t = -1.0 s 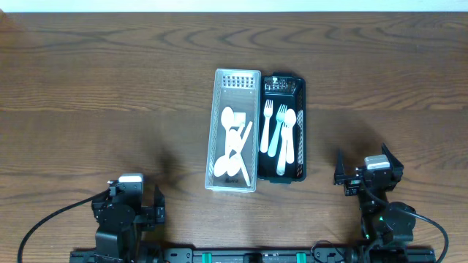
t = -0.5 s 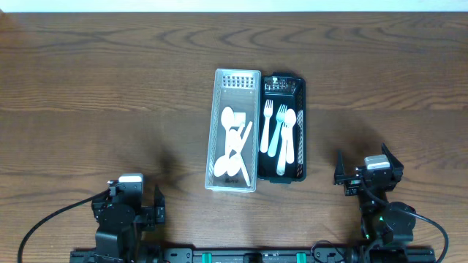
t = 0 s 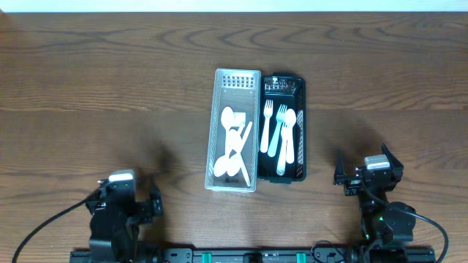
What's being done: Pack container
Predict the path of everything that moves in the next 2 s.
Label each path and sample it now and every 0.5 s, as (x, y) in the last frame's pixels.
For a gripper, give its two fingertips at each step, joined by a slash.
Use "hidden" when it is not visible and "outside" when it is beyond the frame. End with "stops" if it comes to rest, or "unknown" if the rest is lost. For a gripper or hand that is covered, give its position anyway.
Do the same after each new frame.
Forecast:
robot's left gripper: (108, 178)/(150, 175) (122, 147)/(162, 146) (126, 148)/(165, 148) stops

